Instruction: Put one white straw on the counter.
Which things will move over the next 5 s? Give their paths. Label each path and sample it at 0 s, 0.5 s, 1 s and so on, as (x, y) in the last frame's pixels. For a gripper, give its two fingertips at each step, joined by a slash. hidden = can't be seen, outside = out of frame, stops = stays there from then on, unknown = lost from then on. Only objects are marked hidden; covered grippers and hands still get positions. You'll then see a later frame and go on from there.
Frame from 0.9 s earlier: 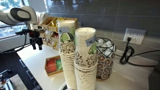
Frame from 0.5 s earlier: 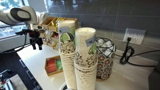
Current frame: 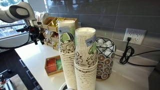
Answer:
gripper: (44, 44)/(37, 45) (44, 29)/(38, 31) (44, 25)/(37, 27) (43, 20)/(36, 21) (39, 17)/(32, 17) (40, 16)/(33, 16) (45, 18)/(38, 17) (45, 17)/(39, 17) (44, 15)/(39, 15) (43, 16)/(41, 16) (42, 15)/(42, 15)

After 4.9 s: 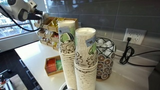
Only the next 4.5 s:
white wrapped straw: (41, 18) (40, 16) (38, 15) (34, 14) (30, 13) (31, 23) (32, 33) (33, 41) (36, 46) (38, 51)
gripper: (42, 15)/(42, 15) (43, 13)/(42, 13) (39, 9)/(39, 9) (35, 5)/(35, 5) (32, 9)/(32, 9) (33, 18)/(33, 18) (35, 28)/(35, 28) (37, 36)/(36, 36) (38, 39)/(35, 39) (38, 34)/(30, 34)

